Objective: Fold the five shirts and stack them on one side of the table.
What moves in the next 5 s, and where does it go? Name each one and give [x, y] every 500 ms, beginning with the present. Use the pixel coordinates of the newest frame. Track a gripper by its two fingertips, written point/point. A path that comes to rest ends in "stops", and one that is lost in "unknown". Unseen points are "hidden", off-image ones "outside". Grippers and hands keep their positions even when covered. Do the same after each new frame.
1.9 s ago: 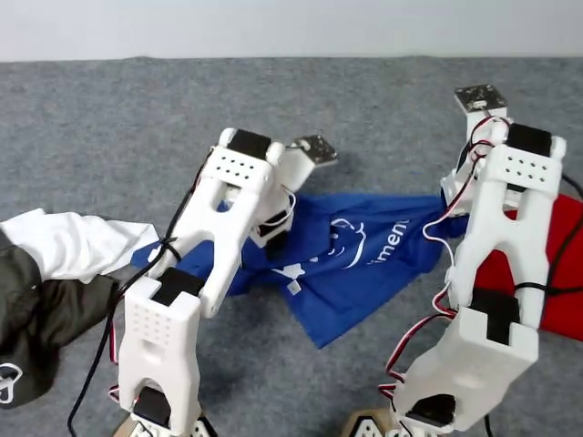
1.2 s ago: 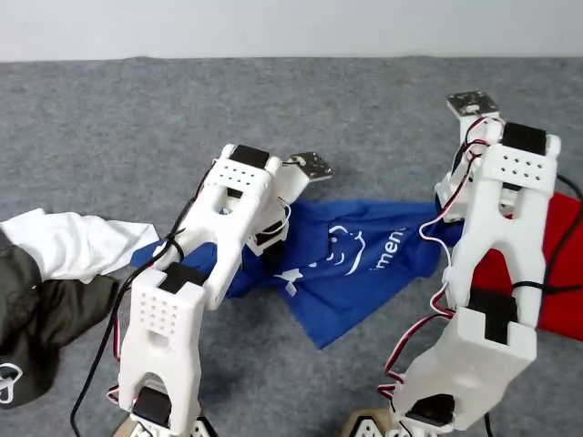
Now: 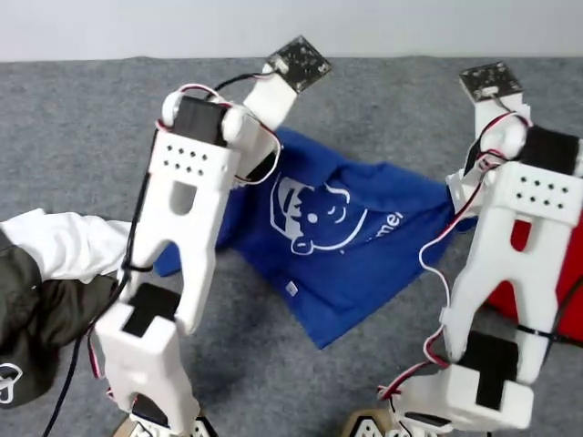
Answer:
blue T-shirt: [319, 232] [322, 247] [321, 266] [321, 268] [321, 262] [320, 264] stops
left gripper: [241, 180]/[251, 174] [239, 211]/[249, 204] [259, 274]/[265, 269] [265, 288]/[272, 282] [264, 258]/[271, 252] [272, 260]/[280, 254] [274, 277]/[283, 269] [268, 283]/[277, 275] [263, 285]/[271, 279] [257, 286]/[266, 283] [255, 284]/[263, 281]
right gripper: [458, 211]/[465, 212] [446, 207]/[454, 207] [426, 211]/[434, 211] stops

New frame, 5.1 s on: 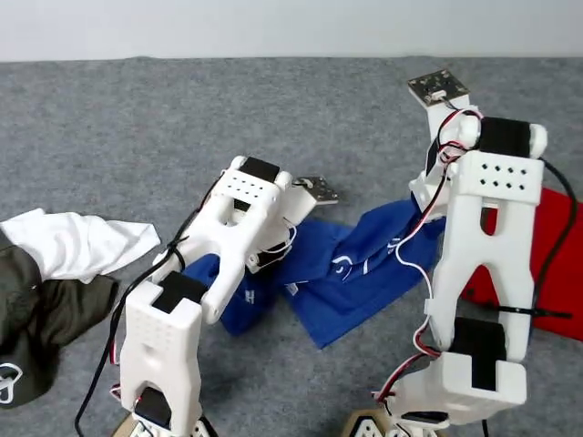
blue T-shirt: [319, 267] [317, 260] [326, 196] [322, 155] [271, 159] [258, 172] [257, 214] [281, 268] [305, 261] [311, 215] [315, 198]
left gripper: [255, 283]/[262, 280] [259, 231]/[267, 227] [248, 116]/[261, 118] [157, 40]/[177, 56] [38, 5]/[66, 27] [14, 50]/[25, 70] [10, 104]/[18, 121] [87, 133]/[106, 147] [192, 104]/[207, 113] [195, 55]/[210, 65] [199, 61]/[214, 69]
right gripper: [424, 214]/[431, 214] [425, 202]/[433, 202] [471, 124]/[483, 122] [525, 91]/[539, 89] [530, 125]/[547, 123] [547, 151]/[565, 150] [554, 177]/[572, 176] [506, 192]/[520, 190] [432, 174]/[441, 171] [422, 127]/[431, 124] [419, 122]/[427, 121]

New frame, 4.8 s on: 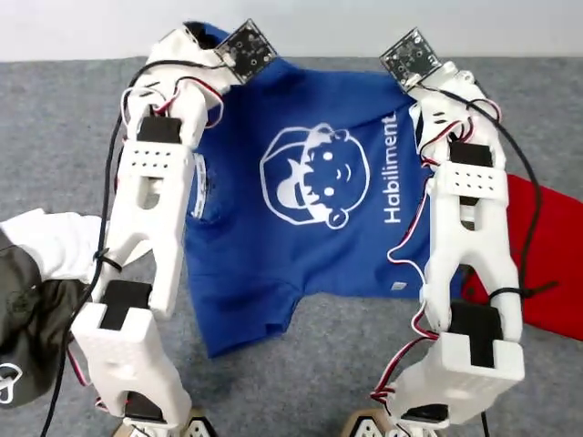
blue T-shirt: [315, 188] [314, 214] [314, 241] [313, 254] stops
left gripper: [197, 25]/[212, 36] [203, 114]/[216, 118] [209, 203]/[220, 199] [196, 289]/[207, 284] [199, 323]/[209, 319] [200, 327]/[214, 321] [197, 268]/[214, 257] [195, 222]/[212, 209] [196, 218]/[211, 207] [197, 214]/[209, 206] [200, 219]/[211, 211]
right gripper: [416, 98]/[424, 96] [423, 157]/[430, 157] [429, 216]/[436, 217] [428, 250]/[435, 252] [426, 257]/[434, 259] [428, 253]/[442, 256] [412, 222]/[428, 224] [401, 199]/[417, 201] [404, 200]/[418, 201] [406, 200]/[419, 202] [418, 199]/[429, 200]

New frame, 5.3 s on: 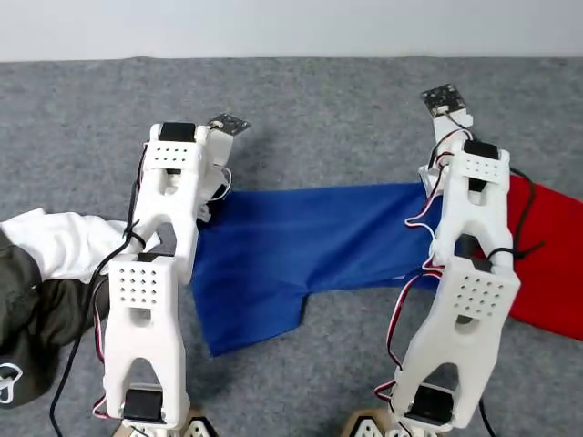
left gripper: [203, 227]/[213, 218] [205, 214]/[217, 202] [195, 199]/[209, 186] [178, 205]/[192, 193] [145, 211]/[161, 199] [67, 243]/[86, 229] [0, 285]/[21, 271] [0, 289]/[18, 275] stops
right gripper: [429, 198]/[437, 198] [427, 204]/[439, 207] [421, 217]/[435, 221] [431, 252]/[446, 258] [420, 261]/[436, 267] [364, 255]/[380, 261] [301, 280]/[314, 290] [260, 319]/[272, 329] [227, 349]/[237, 360] [225, 349]/[232, 355] [228, 332]/[233, 337]

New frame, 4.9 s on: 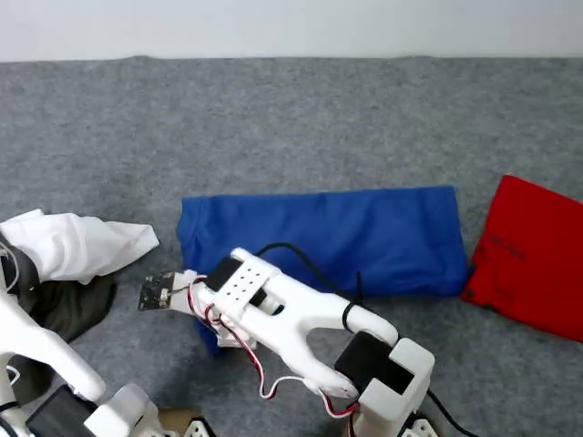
blue T-shirt: [312, 254] [320, 245] [324, 240] stops
left gripper: [0, 291]/[16, 279] [0, 291]/[16, 279] [0, 291]/[17, 279] [0, 291]/[17, 279] [0, 291]/[17, 279] [0, 291]/[18, 279] [0, 291]/[19, 279] [4, 295]/[25, 281] [44, 317]/[69, 304] [52, 321]/[77, 309] [52, 321]/[78, 309]
right gripper: [226, 342]/[230, 347] [236, 291]/[241, 296] [242, 254]/[247, 259] [240, 237]/[247, 243] [239, 220]/[248, 227] [247, 222]/[257, 230] [255, 225]/[267, 233] [293, 224]/[308, 231] [357, 218]/[373, 220] [377, 225]/[394, 228] [405, 226]/[422, 229]

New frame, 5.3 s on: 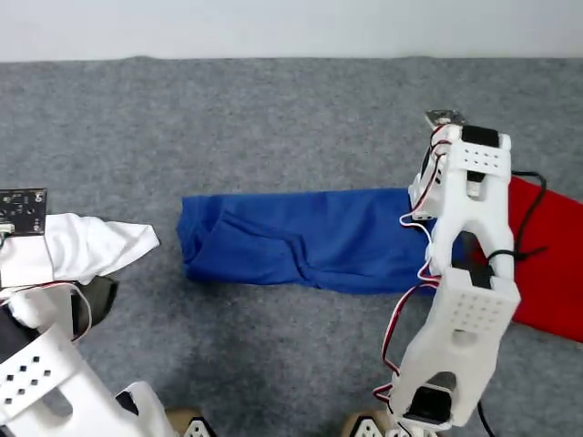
blue T-shirt: [324, 239] [324, 239] [327, 240] [330, 240] [346, 243] [318, 243] [288, 241] [278, 240] stops
right gripper: [422, 227]/[439, 230] [420, 229]/[435, 233] [428, 228]/[439, 231] [437, 227]/[444, 230] [443, 225]/[449, 228] [356, 217]/[363, 219] [275, 217]/[281, 220] [244, 222]/[250, 226] [232, 220]/[241, 226] [242, 215]/[255, 223] [313, 210]/[328, 216]

